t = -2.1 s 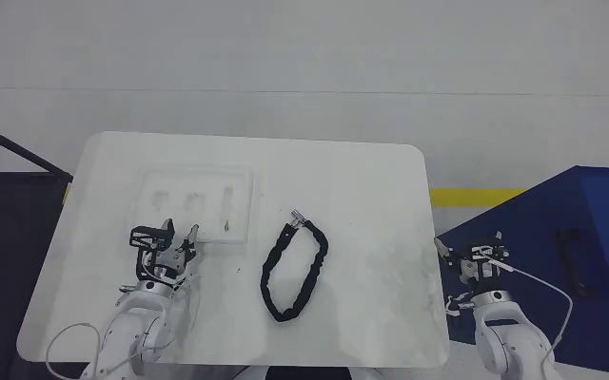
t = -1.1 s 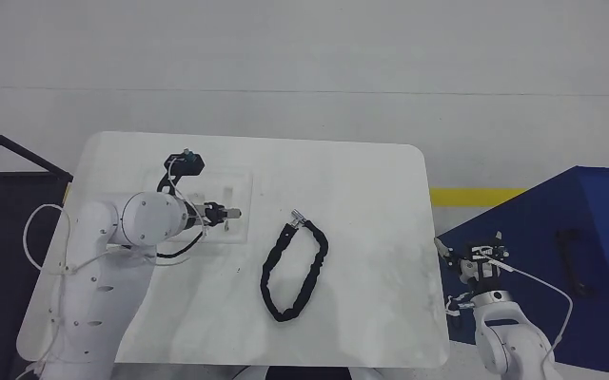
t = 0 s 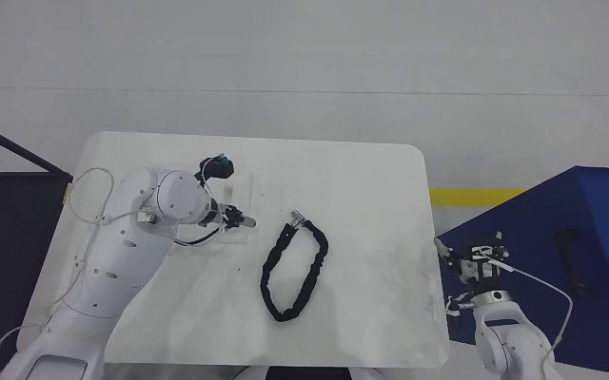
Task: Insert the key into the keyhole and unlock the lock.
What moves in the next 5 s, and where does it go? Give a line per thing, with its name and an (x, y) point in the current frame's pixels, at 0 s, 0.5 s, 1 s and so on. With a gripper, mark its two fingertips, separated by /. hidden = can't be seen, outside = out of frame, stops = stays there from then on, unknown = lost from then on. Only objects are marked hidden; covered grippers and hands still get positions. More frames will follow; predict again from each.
robot's left gripper: (206, 215)/(256, 223) (220, 221)/(237, 227) (220, 225)/(232, 229) (224, 222)/(230, 224) (224, 215)/(224, 215) (213, 204)/(214, 204) (201, 212)/(201, 212) stops
robot's right gripper: (432, 241)/(493, 233) (432, 241)/(493, 233) (432, 241)/(493, 233) (432, 241)/(493, 233) (432, 241)/(493, 233) (432, 241)/(493, 233) (432, 241)/(493, 233) (431, 240)/(492, 232) (342, 239)/(410, 207) (314, 237)/(365, 201) (299, 249)/(340, 214)

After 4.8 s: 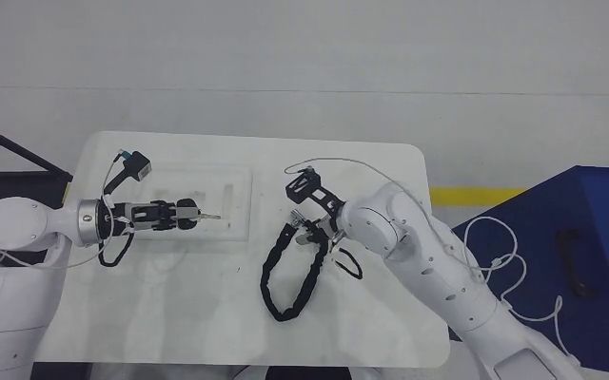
black chain lock: (294, 267) (294, 267) (294, 267) (295, 266) (296, 264) (297, 262) (296, 261) (293, 262) (295, 261) (297, 260) (295, 246)
robot's right gripper: (297, 245)/(338, 208) (303, 255)/(347, 227) (301, 249)/(340, 226) (304, 248)/(340, 226) (310, 240)/(331, 229) (315, 239)/(329, 231) (316, 227)/(318, 226) (309, 249)/(309, 247) (287, 258)/(287, 256) (293, 235)/(292, 235) (295, 213)/(294, 214)

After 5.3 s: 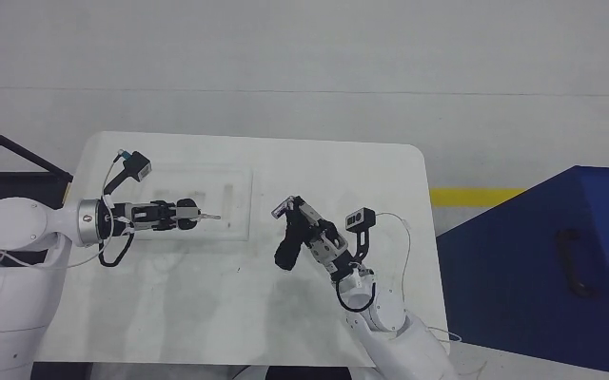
small metal key: (207, 217) (220, 214) (241, 210) (243, 210) (252, 224) (257, 233) (259, 236) (257, 232) (255, 231) (256, 234) (258, 238)
black chain lock: (291, 233) (295, 239) (299, 242) (299, 241) (301, 247) (300, 249) (294, 249) (287, 248) (285, 248) (283, 251) (281, 255)
robot's left gripper: (201, 212)/(201, 212) (205, 202)/(205, 202) (232, 208)/(232, 208) (234, 208)/(234, 209) (246, 222)/(246, 222) (250, 229)/(249, 229) (252, 235)/(252, 235) (248, 230)/(248, 230) (247, 229)/(247, 229) (247, 231)/(247, 231) (252, 240)/(252, 240)
robot's right gripper: (299, 206)/(297, 207) (307, 203)/(306, 204) (317, 217)/(316, 217) (317, 217)/(316, 217) (317, 225)/(316, 225) (310, 231)/(310, 230) (304, 227)/(303, 226) (301, 223)/(300, 223) (297, 225)/(297, 225) (294, 230)/(293, 230) (289, 236)/(289, 235)

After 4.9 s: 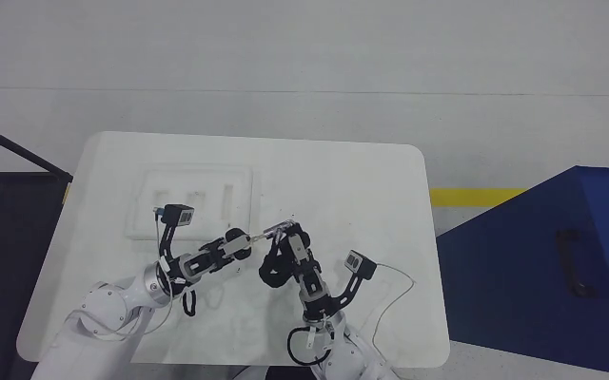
small metal key: (258, 237) (259, 240) (260, 243) (261, 245) (261, 249) (268, 252) (270, 248) (264, 252) (264, 249) (287, 229) (309, 217)
black chain lock: (282, 255) (281, 256) (280, 258) (284, 257) (280, 264) (279, 266) (279, 266) (276, 267) (278, 266) (301, 251) (315, 247)
robot's left gripper: (251, 237)/(251, 238) (254, 243)/(254, 243) (255, 245)/(255, 245) (255, 248)/(255, 249) (258, 251)/(258, 251) (266, 252)/(266, 253) (268, 247)/(268, 248) (259, 252)/(259, 253) (256, 256)/(256, 257) (208, 225)/(249, 277) (215, 230)/(250, 311)
robot's right gripper: (290, 234)/(290, 234) (285, 239)/(285, 239) (287, 238)/(287, 238) (293, 236)/(293, 235) (286, 244)/(286, 243) (285, 244)/(285, 244) (285, 243)/(285, 242) (281, 243)/(281, 243) (278, 243)/(278, 243) (309, 227)/(310, 227) (300, 231)/(302, 230)

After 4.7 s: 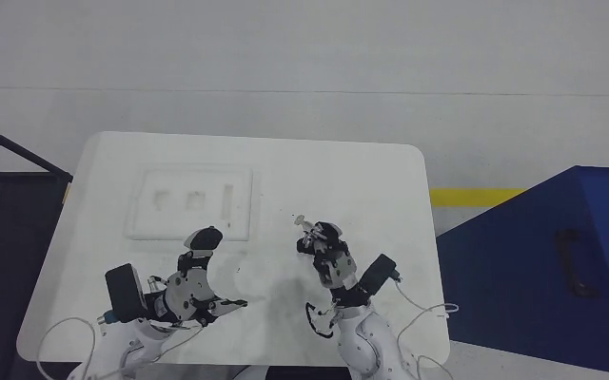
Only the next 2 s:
small metal key: (302, 221) (315, 214) (312, 216) (293, 218) (289, 206)
black chain lock: (315, 242) (314, 249) (313, 256) stops
robot's left gripper: (211, 227)/(245, 307) (216, 231)/(251, 312) (208, 232)/(242, 313) (186, 228)/(211, 315) (183, 227)/(208, 316)
robot's right gripper: (315, 224)/(316, 223) (313, 224)/(314, 223) (329, 222)/(329, 223) (343, 219)/(388, 220) (364, 235)/(419, 232)

